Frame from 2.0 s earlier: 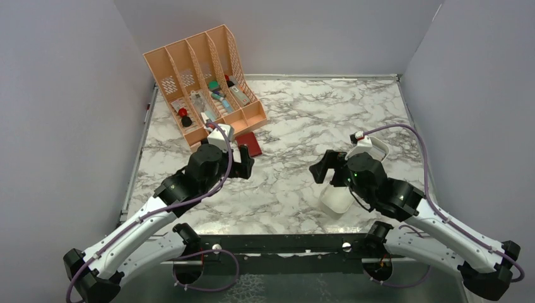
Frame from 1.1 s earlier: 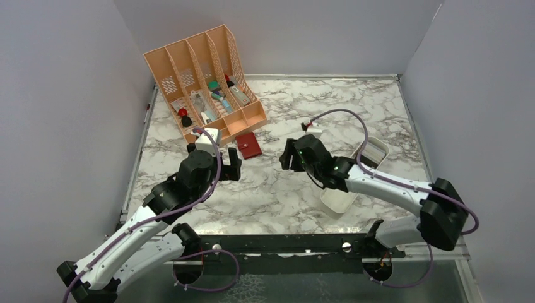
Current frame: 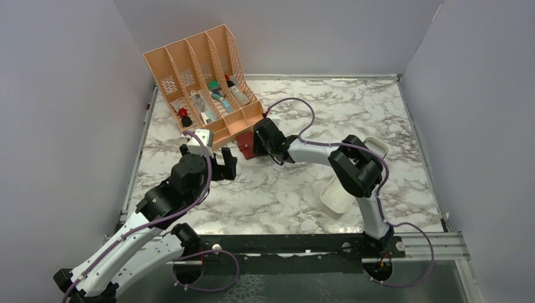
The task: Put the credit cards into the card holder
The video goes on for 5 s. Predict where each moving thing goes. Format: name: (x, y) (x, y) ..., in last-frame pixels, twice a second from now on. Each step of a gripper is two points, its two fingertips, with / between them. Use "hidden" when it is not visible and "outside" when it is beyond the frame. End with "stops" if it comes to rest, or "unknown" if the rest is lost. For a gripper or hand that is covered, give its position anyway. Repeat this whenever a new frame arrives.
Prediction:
red card holder: (248, 146) (260, 158) (271, 169) (278, 174) (278, 173) (277, 173) (277, 186) (278, 187) (278, 188) (281, 186) (283, 185)
robot's left gripper: (209, 155)/(235, 157) (214, 157)/(234, 158) (236, 167)/(252, 166) (265, 176)/(278, 174) (273, 177)/(275, 177) (269, 178)/(270, 177) (265, 183)/(268, 182) (259, 184)/(271, 183) (267, 185)/(272, 185) (271, 178)/(271, 178) (274, 179)/(274, 179)
robot's right gripper: (254, 148)/(263, 147) (264, 153)/(264, 153) (284, 169)/(284, 169) (285, 173)/(285, 173) (287, 174)/(287, 174) (287, 175)/(287, 175) (287, 187)/(287, 187) (287, 188)/(287, 188) (288, 189)/(288, 189) (282, 183)/(293, 183) (282, 185)/(294, 182)

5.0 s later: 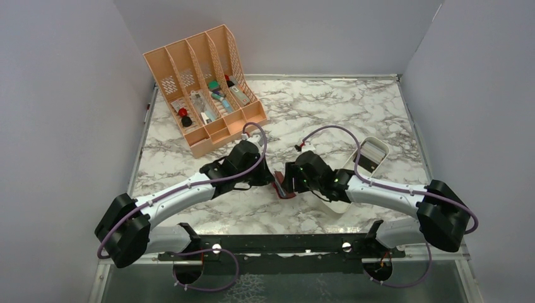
red card holder: (283, 185) (282, 181) (279, 181) (278, 182) (275, 183) (272, 184) stops
robot's left gripper: (274, 179)/(274, 179) (267, 179)/(267, 179) (260, 180)/(260, 180) (260, 178)/(260, 178) (261, 175)/(261, 175) (248, 174)/(249, 174) (243, 174)/(250, 173) (250, 176)/(256, 175) (252, 178)/(258, 178) (267, 178)/(272, 177) (273, 176)/(278, 175)
robot's right gripper: (283, 184)/(295, 182) (294, 178)/(302, 177) (302, 173)/(308, 173) (287, 168)/(295, 167) (270, 183)/(282, 180) (282, 180)/(284, 179) (284, 187)/(285, 187) (284, 184)/(288, 183) (284, 179)/(291, 177) (304, 148)/(313, 145) (345, 137)/(357, 131)

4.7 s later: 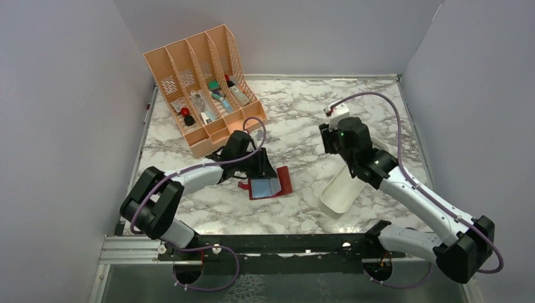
robot's right gripper: (325, 135)/(336, 131) (354, 143)/(367, 137) (360, 159)/(370, 150) (364, 159)/(372, 150) (366, 156)/(371, 150) (370, 150)/(372, 147) (365, 152)/(373, 143) (365, 158)/(373, 149) (370, 150)/(374, 147) (371, 148)/(372, 147) (367, 139)/(367, 139)

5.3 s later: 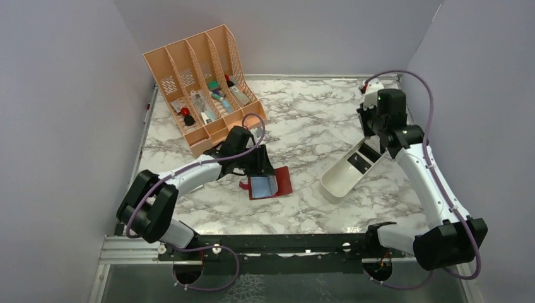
black credit card: (369, 152) (369, 152) hidden hidden hidden hidden (369, 152) (369, 152) (370, 150) (372, 145) (340, 148)
robot's right gripper: (366, 123)/(366, 123) (360, 125)/(360, 125) (365, 150)/(365, 150) (363, 146)/(366, 143) (362, 153)/(378, 142) (370, 154)/(381, 147) (372, 150)/(382, 144) (374, 148)/(380, 145) (376, 146)/(380, 143) (377, 137)/(377, 137) (364, 127)/(364, 127)

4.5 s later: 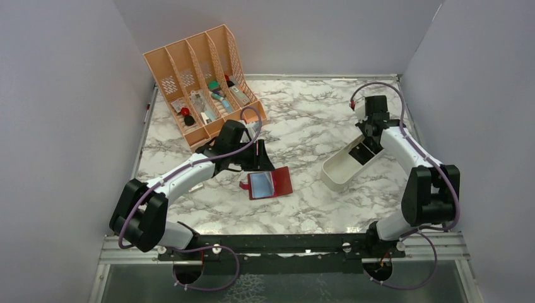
black credit card: (372, 145) (340, 148) (308, 152) (279, 157) (267, 170) (267, 177) (275, 181) stops
robot's left gripper: (266, 168)/(274, 168) (265, 170)/(273, 169) (261, 172)/(269, 171) (252, 177)/(256, 176) (249, 180)/(252, 179) stops
robot's right gripper: (378, 138)/(378, 138) (364, 128)/(364, 128) (331, 129)/(331, 129) (282, 158)/(282, 158) (269, 172)/(269, 172) (271, 177)/(271, 177) (278, 180)/(278, 180) stops

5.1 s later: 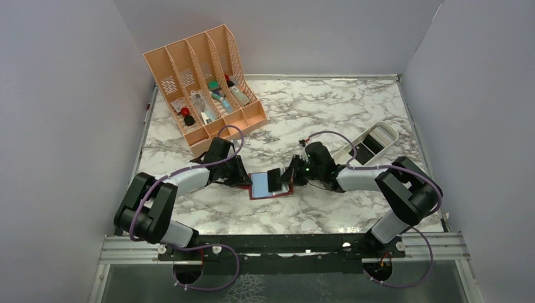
black credit card: (274, 179) (275, 181) (275, 182) (273, 183) (270, 183) (268, 184) (265, 185) (262, 186) (262, 186) (264, 186) (272, 187)
robot's left gripper: (248, 183)/(251, 182) (248, 183)/(251, 182) (248, 183)/(251, 182) (249, 183)/(251, 182) (249, 183)/(252, 182) (250, 182)/(253, 181) (250, 182)/(252, 181) (252, 179)/(258, 177) (255, 181)/(261, 179) (260, 180)/(266, 178) (270, 179)/(277, 177)
robot's right gripper: (278, 181)/(278, 181) (278, 183)/(278, 183) (280, 184)/(280, 184) (277, 185)/(277, 185) (274, 184)/(278, 185) (275, 183)/(279, 183) (267, 186)/(269, 187) (269, 188)/(270, 188) (270, 188)/(270, 188) (269, 188)/(271, 188) (278, 178)/(282, 178)

